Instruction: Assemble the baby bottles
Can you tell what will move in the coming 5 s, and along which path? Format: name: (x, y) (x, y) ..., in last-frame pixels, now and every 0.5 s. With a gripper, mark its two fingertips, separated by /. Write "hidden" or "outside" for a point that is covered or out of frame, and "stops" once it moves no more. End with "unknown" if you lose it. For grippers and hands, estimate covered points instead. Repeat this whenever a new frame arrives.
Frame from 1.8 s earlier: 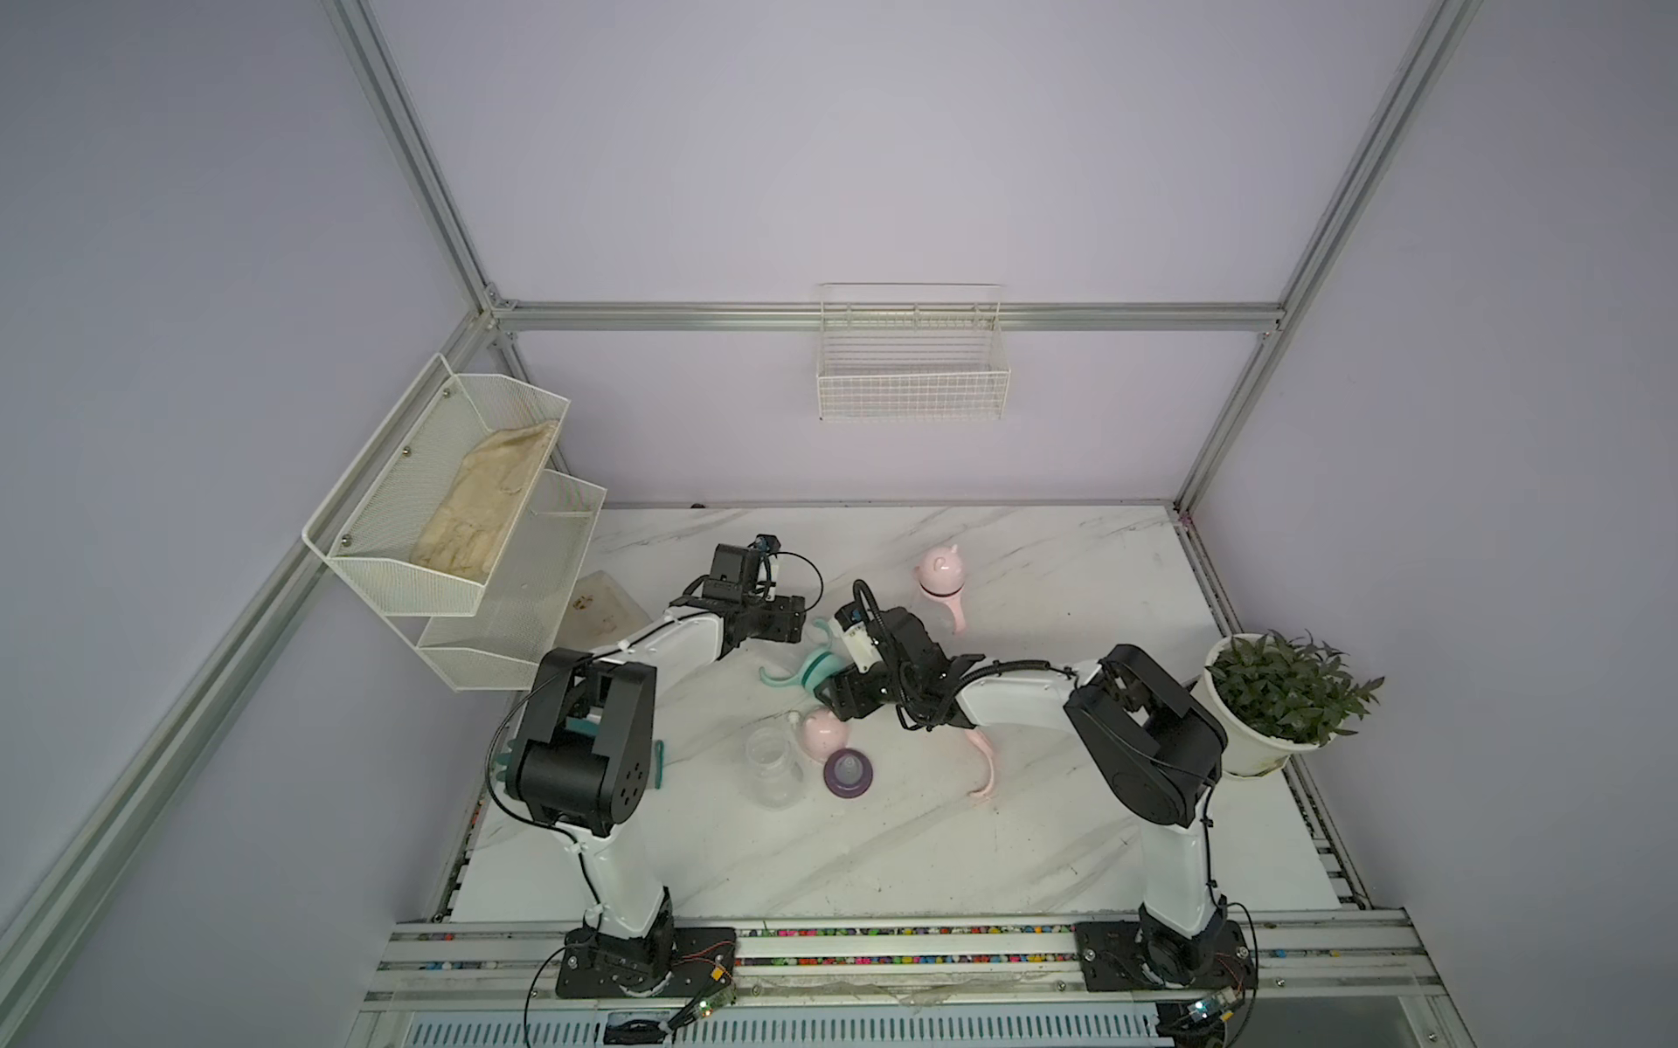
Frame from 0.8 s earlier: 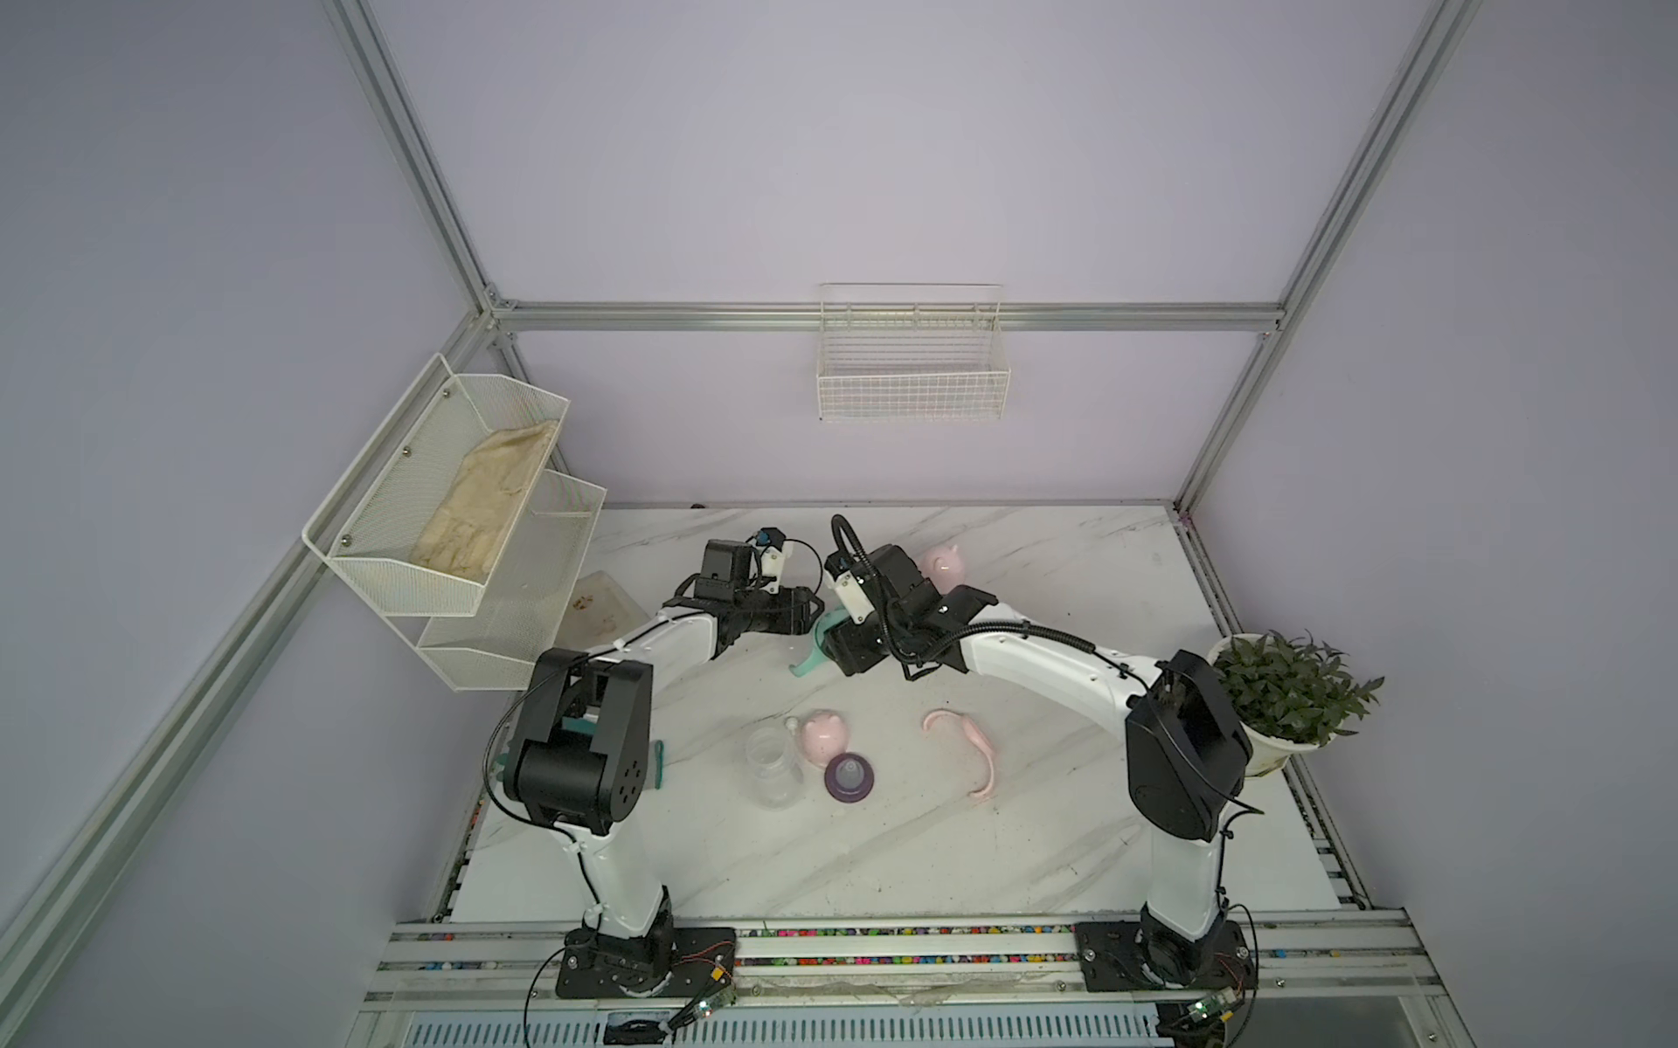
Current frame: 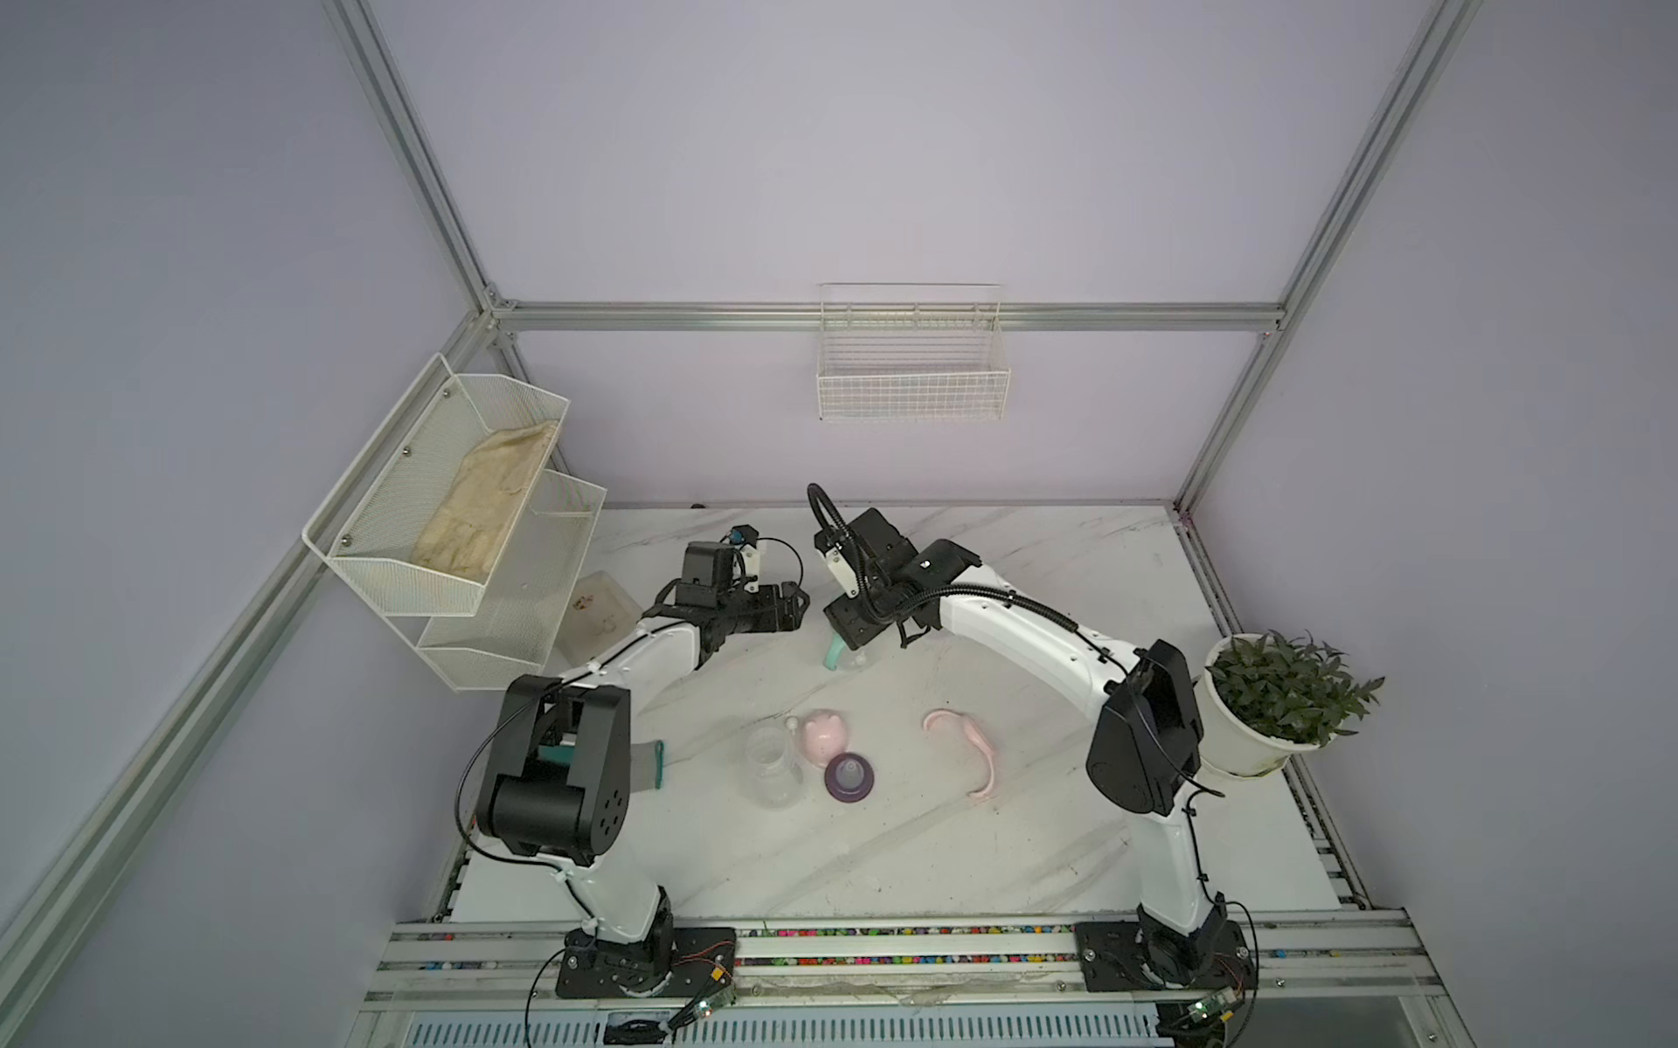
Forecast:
clear bottle body: (773, 765) (773, 765) (773, 765) (773, 765) (773, 765) (773, 765) (783, 747) (806, 702) (849, 619) (857, 582) (852, 587)
robot's left gripper: (761, 602)/(807, 600) (731, 574)/(782, 571) (732, 574)/(782, 573) (720, 566)/(777, 566) (676, 582)/(741, 576) (664, 596)/(730, 589) (661, 600)/(728, 592) (698, 586)/(758, 589) (783, 571)/(816, 616) (837, 609)/(860, 662) (849, 604)/(866, 648)
robot's right gripper: (838, 624)/(872, 598) (842, 618)/(880, 589) (845, 615)/(888, 585) (842, 605)/(885, 569) (756, 751)/(783, 693) (739, 768)/(772, 710) (748, 780)/(775, 734) (759, 749)/(783, 718) (853, 598)/(884, 580) (837, 583)/(861, 566) (831, 589)/(853, 573)

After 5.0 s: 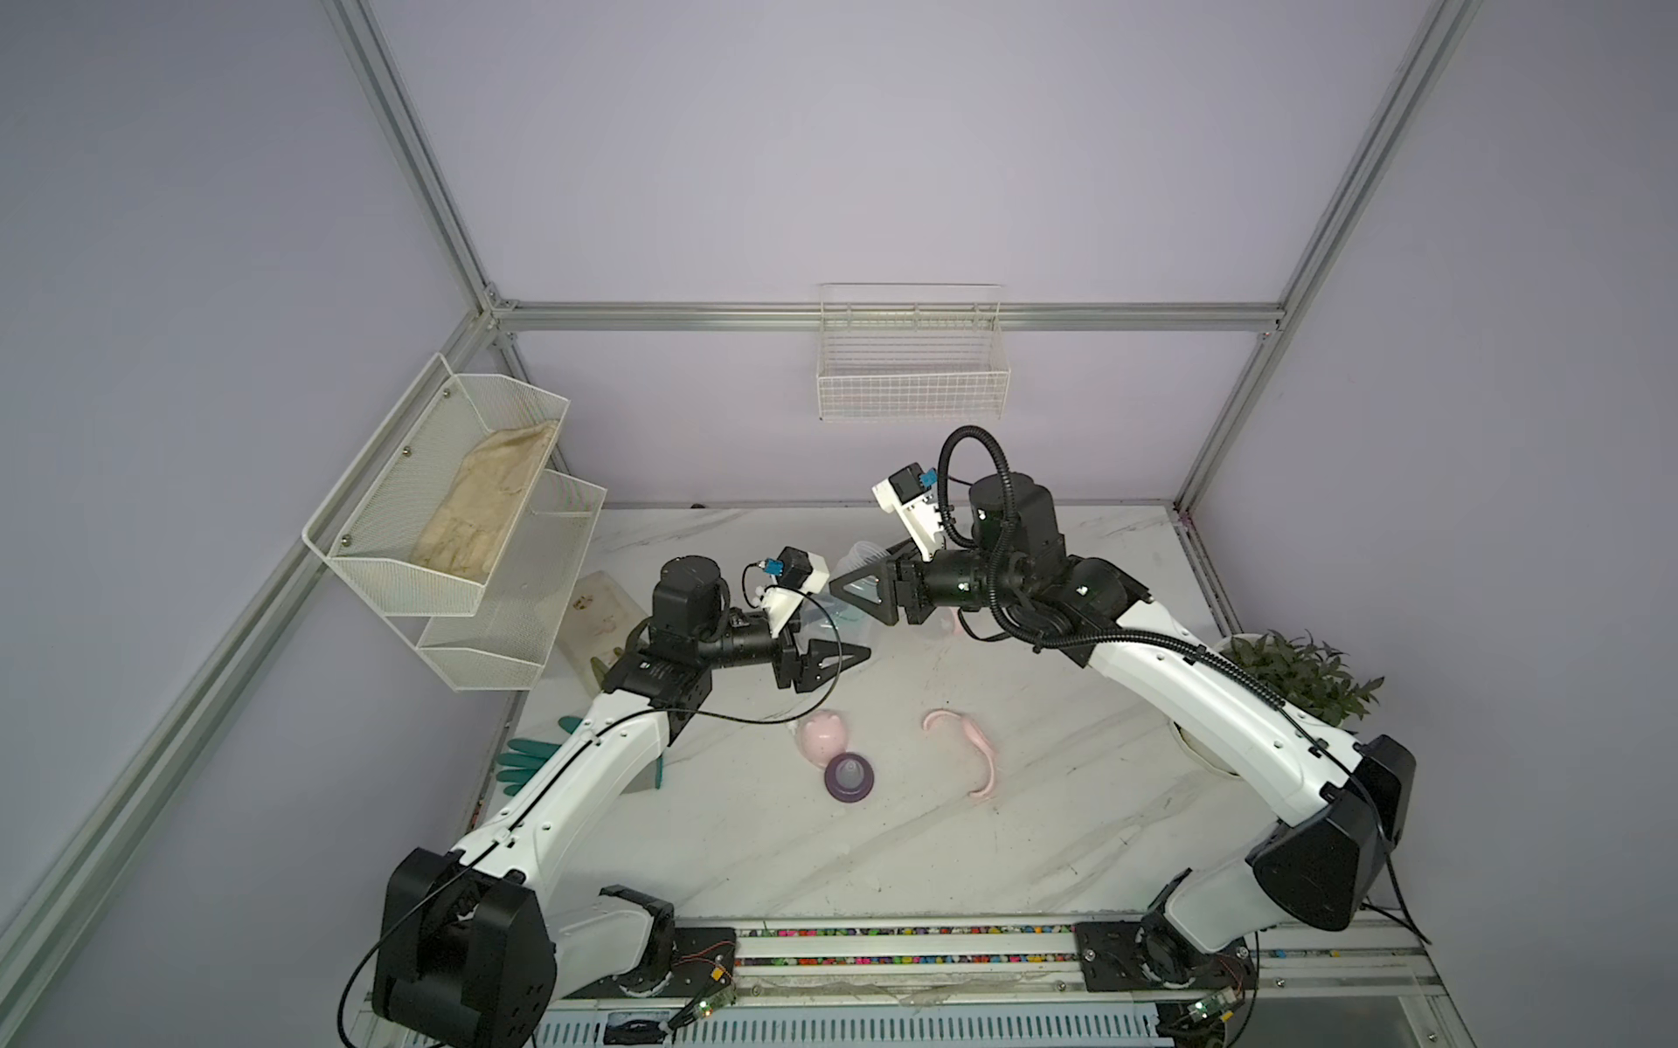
clear bottle body: (852, 587) (834, 576) (803, 574) (795, 574) (797, 578) (842, 618) (857, 608) (857, 603) (849, 602) (840, 601) (831, 600)
pink handle ring: (970, 744) (970, 744) (970, 744) (970, 746) (974, 736) (957, 579) (897, 550) (881, 558) (869, 561) (856, 563) (844, 566)
robot's left gripper: (849, 604)/(866, 648) (824, 589)/(854, 625) (777, 590)/(820, 619) (772, 589)/(817, 618) (773, 591)/(817, 621) (814, 633)/(852, 668) (833, 621)/(869, 658) (840, 612)/(876, 648) (839, 620)/(877, 652) (840, 630)/(877, 664) (823, 601)/(862, 641)
robot's right gripper: (831, 589)/(853, 573) (853, 598)/(892, 578) (969, 714)/(1005, 715) (989, 785)/(1014, 790) (984, 776)/(993, 778) (979, 620)/(987, 620) (922, 584)/(930, 583) (903, 594)/(911, 592) (894, 607)/(902, 603) (896, 621)/(903, 616) (867, 660)/(903, 628)

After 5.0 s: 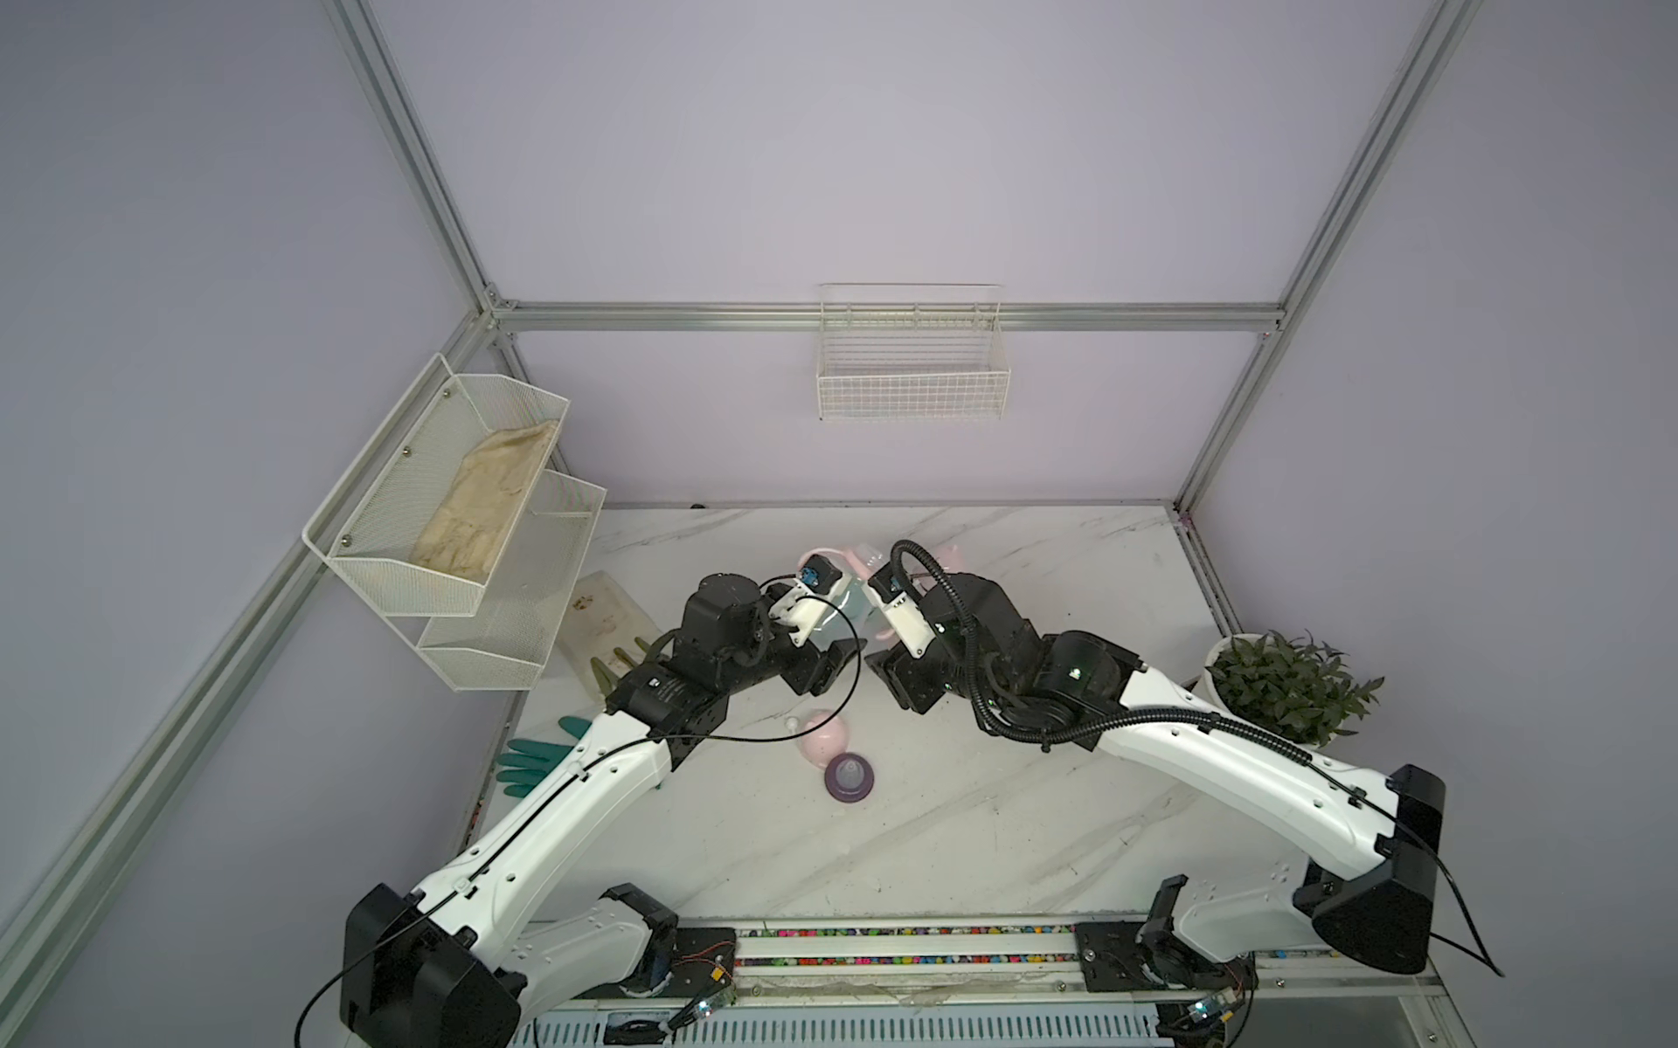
clear bottle body: (831, 600) (779, 587) (741, 590) (733, 593) (730, 599) (736, 594) (749, 589) (779, 610) (811, 635) (816, 642) (821, 648)
pink handle ring: (844, 566) (785, 561) (743, 569) (736, 575) (732, 581) (739, 576) (755, 571) (788, 591) (819, 615) (825, 622) (830, 630)
purple nipple collar: (847, 776) (847, 776) (847, 776) (847, 776) (843, 776) (837, 760) (855, 713) (888, 602) (853, 547) (854, 552) (863, 561)
robot's left gripper: (823, 601)/(862, 641) (751, 559)/(805, 587) (724, 596)/(780, 619) (720, 600)/(776, 624) (715, 606)/(772, 631) (715, 604)/(772, 629) (734, 587)/(788, 614) (767, 604)/(814, 640) (803, 621)/(841, 664) (809, 632)/(846, 674) (814, 635)/(850, 678)
robot's right gripper: (867, 660)/(903, 628) (865, 731)/(905, 692) (840, 786)/(881, 745) (823, 804)/(862, 760) (821, 801)/(858, 759) (835, 803)/(866, 768) (823, 730)/(857, 691) (872, 623)/(913, 586) (825, 568)/(866, 527) (825, 545)/(868, 500) (825, 545)/(867, 499)

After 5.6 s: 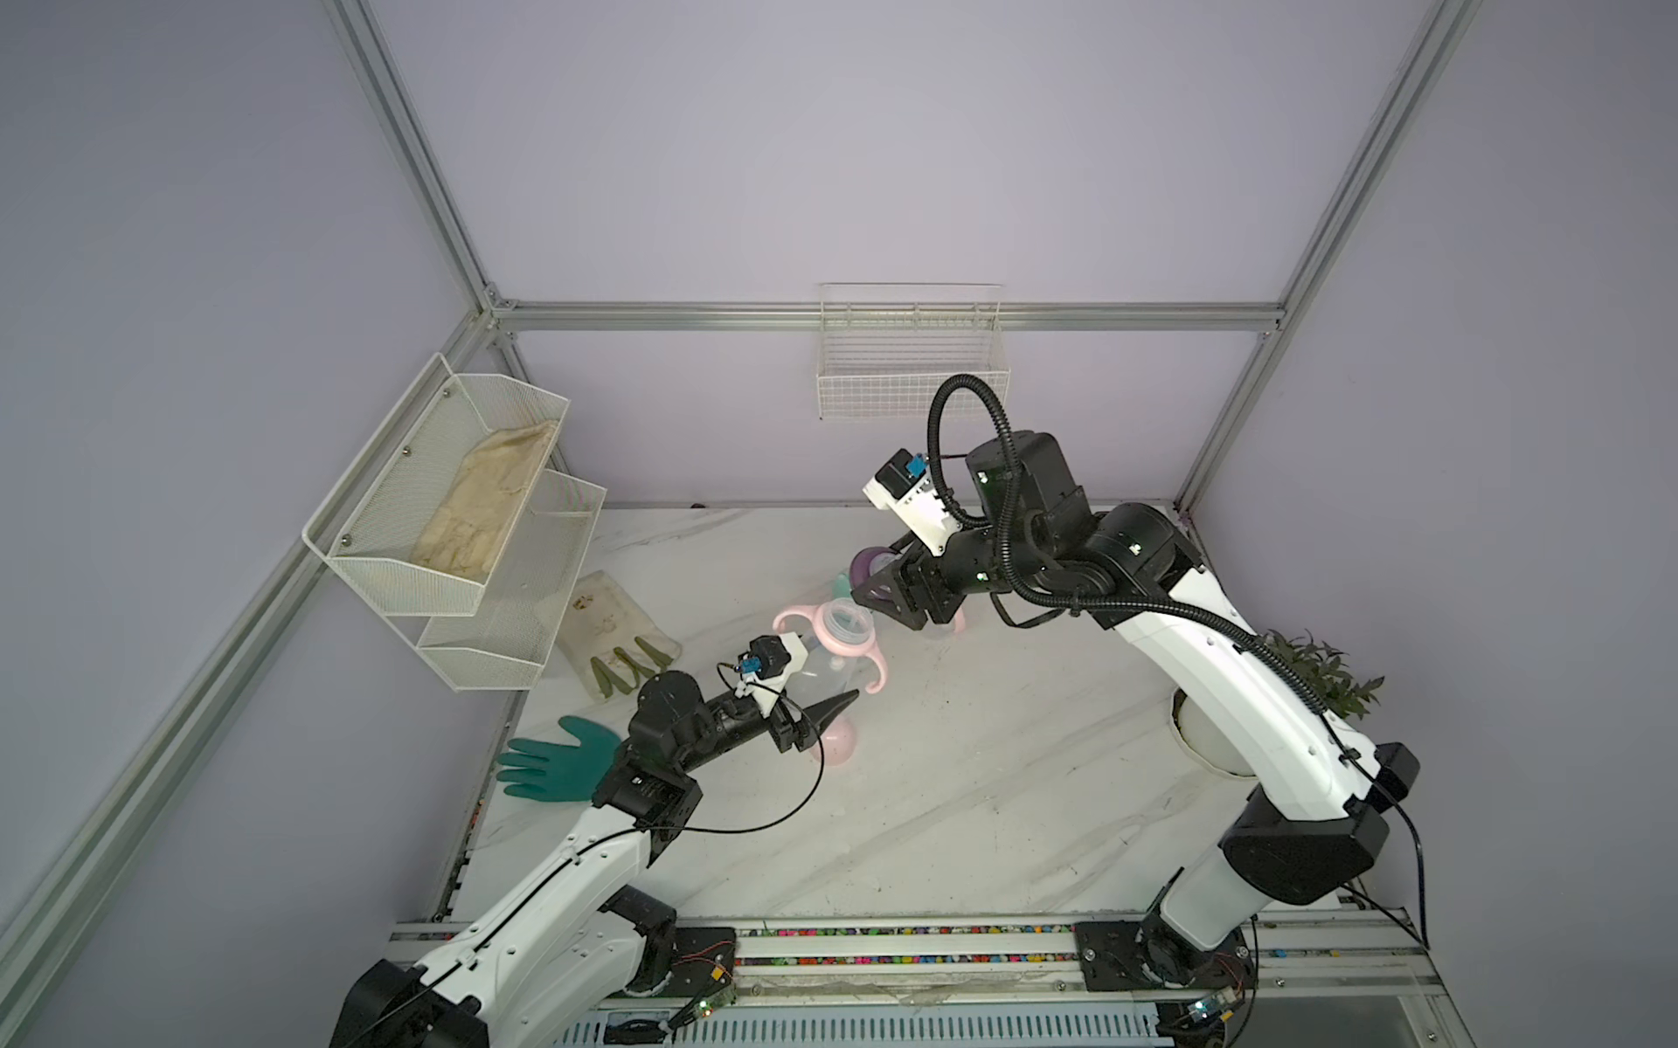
clear bottle body: (826, 655) (828, 663) (829, 671) (831, 679) (812, 654) (792, 622) (784, 601) (797, 608) (860, 655) (855, 681) (855, 681)
pink handle ring: (836, 639) (841, 646) (845, 653) (849, 660) (831, 640) (812, 608) (803, 586) (821, 592) (886, 647) (889, 671) (889, 671)
purple nipple collar: (873, 571) (870, 593) (866, 615) (863, 637) (849, 619) (834, 593) (826, 572) (842, 576) (910, 631) (915, 655) (915, 655)
robot's left gripper: (823, 641)/(854, 691) (837, 654)/(862, 707) (839, 657)/(863, 713) (836, 661)/(861, 715) (808, 631)/(844, 680) (763, 598)/(804, 637) (748, 575)/(789, 607) (779, 589)/(822, 627) (864, 637)/(885, 695) (870, 665)/(886, 724) (870, 666)/(885, 726)
robot's right gripper: (854, 597)/(884, 561) (857, 639)/(878, 605) (852, 655)/(872, 622) (849, 658)/(867, 627) (838, 639)/(858, 614) (813, 599)/(840, 596) (812, 560)/(837, 574) (843, 583)/(887, 582) (907, 646)/(943, 605) (911, 673)/(942, 630) (904, 674)/(933, 637)

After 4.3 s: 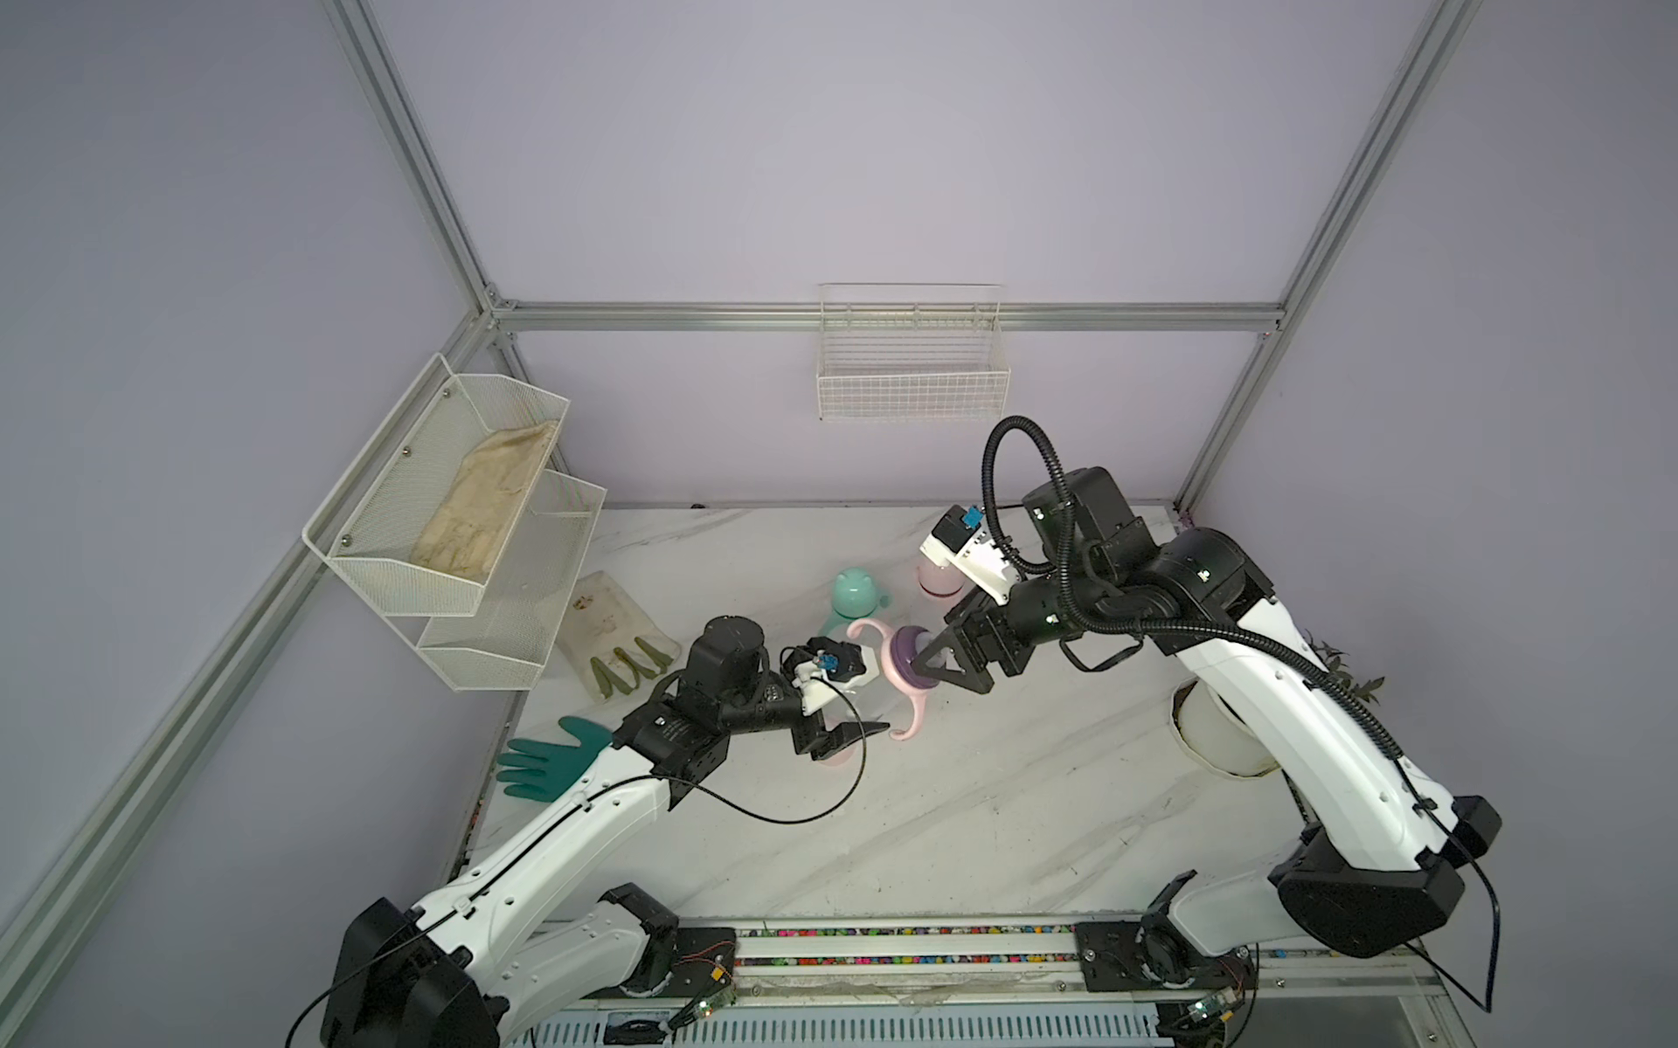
clear bottle body: (855, 681) (855, 681) (855, 681) (852, 674) (822, 638) (799, 604) (797, 587) (865, 643) (889, 680) (874, 670) (853, 653)
pink handle ring: (889, 671) (889, 671) (889, 670) (886, 664) (851, 626) (822, 590) (818, 569) (895, 632) (925, 674) (909, 664) (885, 645)
purple nipple collar: (915, 655) (915, 655) (915, 655) (913, 648) (878, 613) (850, 579) (843, 556) (924, 621) (950, 659) (933, 650) (910, 634)
robot's left gripper: (869, 662)/(886, 721) (870, 666)/(885, 726) (870, 661)/(885, 721) (867, 657)/(884, 716) (823, 610)/(852, 662) (762, 569)/(797, 604) (751, 553)/(781, 577) (855, 622)/(878, 678) (901, 673)/(909, 734) (901, 676)/(909, 737) (883, 657)/(898, 717)
robot's right gripper: (914, 668)/(946, 625) (905, 674)/(934, 635) (905, 676)/(934, 640) (905, 669)/(930, 642) (870, 629)/(898, 611) (827, 582)/(852, 580) (821, 549)/(844, 559) (929, 574)/(963, 541) (947, 670)/(973, 632) (939, 683)/(959, 647) (927, 666)/(947, 639)

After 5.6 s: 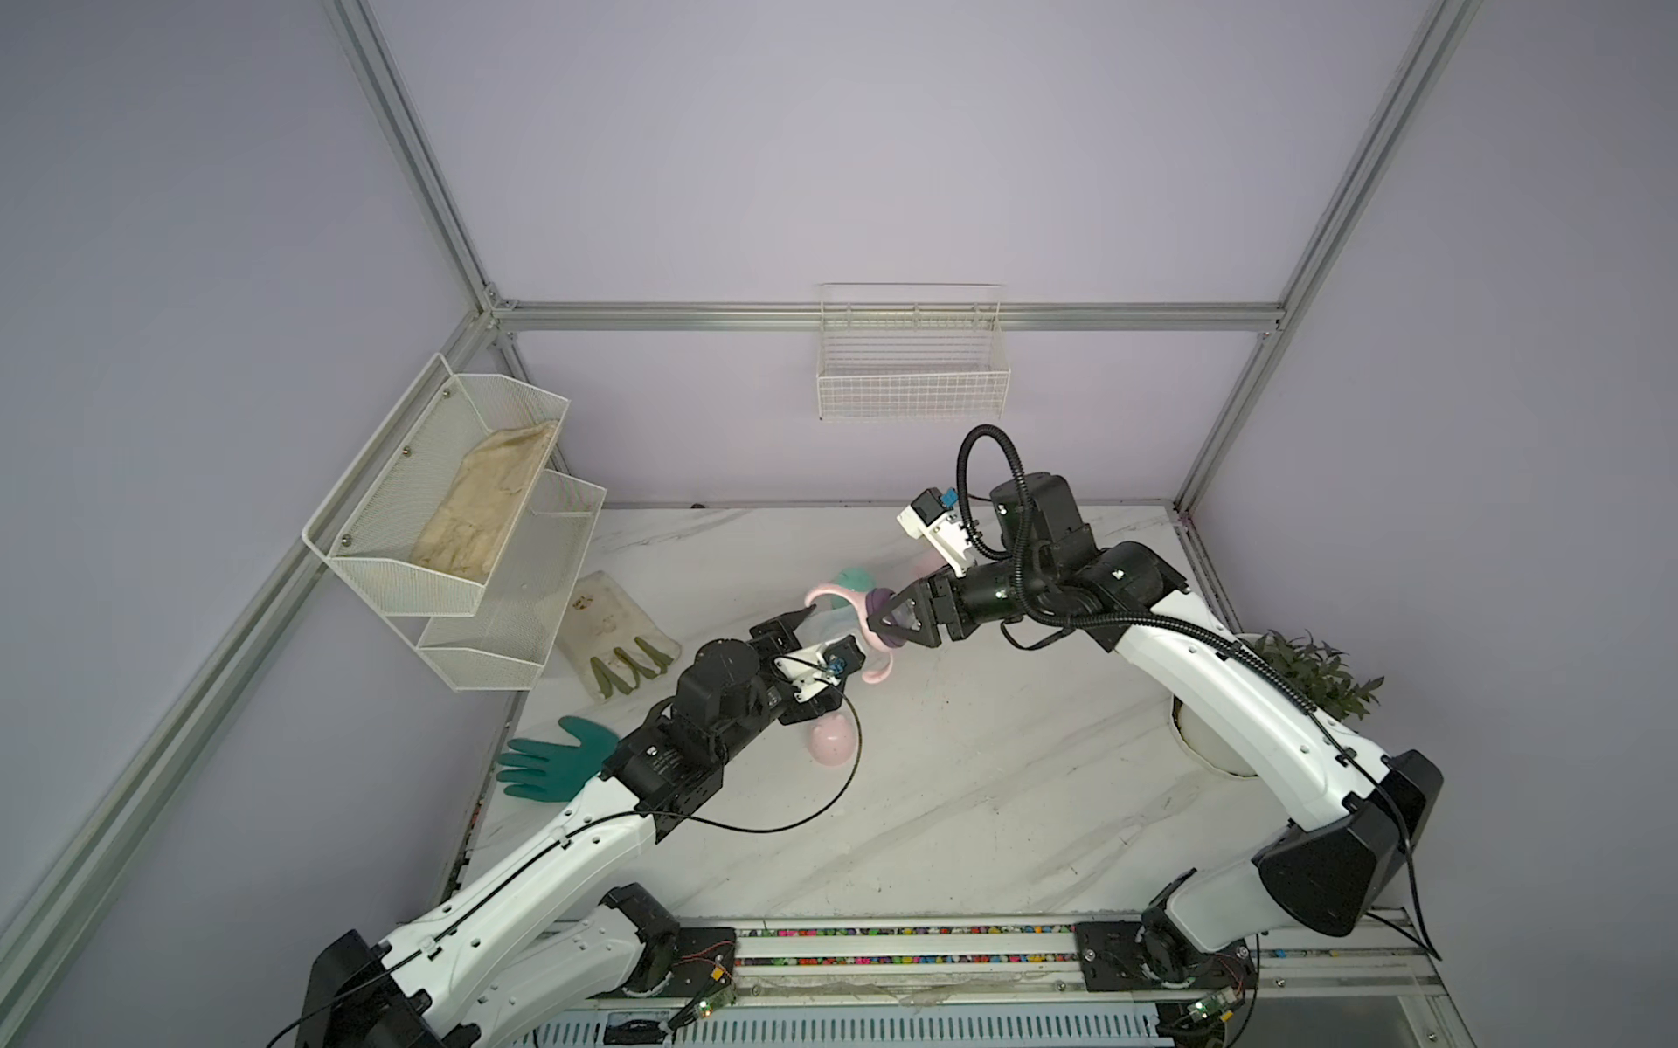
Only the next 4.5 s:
clear bottle body: (829, 634) (818, 619) (818, 609) (854, 616) (891, 624) (910, 670) (908, 694) stops
pink handle ring: (857, 624) (843, 605) (838, 590) (875, 595) (912, 600) (929, 651) (922, 679) (911, 684) stops
purple nipple collar: (884, 616) (869, 595) (864, 580) (897, 583) (931, 587) (940, 636) (923, 666) (907, 676) stops
robot's left gripper: (814, 609)/(845, 660) (785, 586)/(821, 629) (782, 579)/(819, 620) (805, 589)/(851, 651) (776, 599)/(835, 656) (772, 632)/(831, 684) (781, 643)/(839, 695) (782, 644)/(842, 694) (792, 652)/(849, 703) (797, 656)/(852, 707)
robot's right gripper: (872, 623)/(895, 611) (850, 598)/(871, 590) (849, 591)/(870, 584) (862, 596)/(883, 588) (916, 604)/(954, 587) (934, 658)/(973, 639) (901, 683)/(938, 657) (900, 683)/(937, 655) (887, 680)/(930, 647) (891, 700)/(930, 668)

